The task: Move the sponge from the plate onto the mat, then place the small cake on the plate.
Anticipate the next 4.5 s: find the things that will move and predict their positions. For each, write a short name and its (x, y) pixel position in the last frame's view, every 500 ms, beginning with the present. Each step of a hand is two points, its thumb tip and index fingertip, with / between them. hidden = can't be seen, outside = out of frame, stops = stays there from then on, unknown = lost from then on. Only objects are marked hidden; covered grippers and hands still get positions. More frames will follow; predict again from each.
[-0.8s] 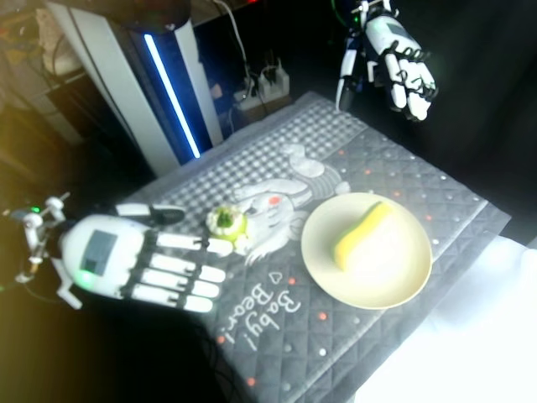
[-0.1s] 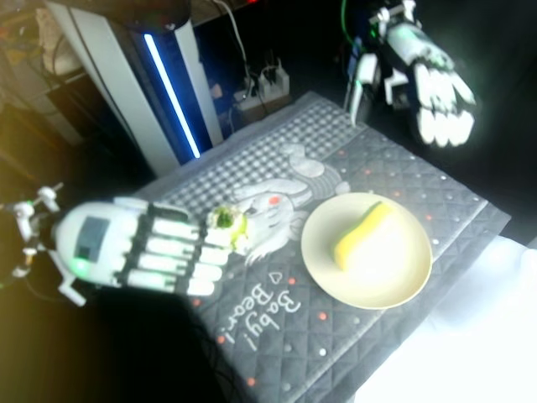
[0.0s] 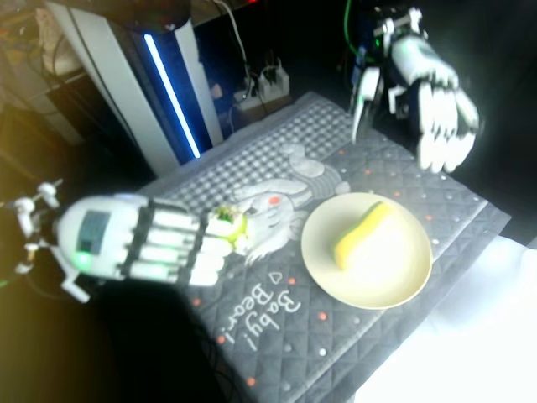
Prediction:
yellow sponge: (364, 236) (364, 236) (366, 232) (355, 176) (327, 144) (315, 148) (319, 149) stops
left robot hand: (189, 209)/(233, 228) (191, 187)/(238, 198) (194, 188)/(239, 199) (194, 190)/(241, 202) (201, 196)/(250, 205) (209, 203)/(253, 210) (215, 211)/(250, 217) (222, 218)/(248, 223) (294, 203)/(324, 204) (356, 222)/(380, 215)
right robot hand: (355, 143)/(424, 168) (354, 199)/(394, 238) (365, 207)/(400, 242) (362, 153)/(383, 186) (338, 121)/(348, 150) (324, 123)/(342, 148) (320, 119)/(358, 142) (315, 115)/(374, 136) (315, 113)/(374, 133) (313, 117)/(362, 139)

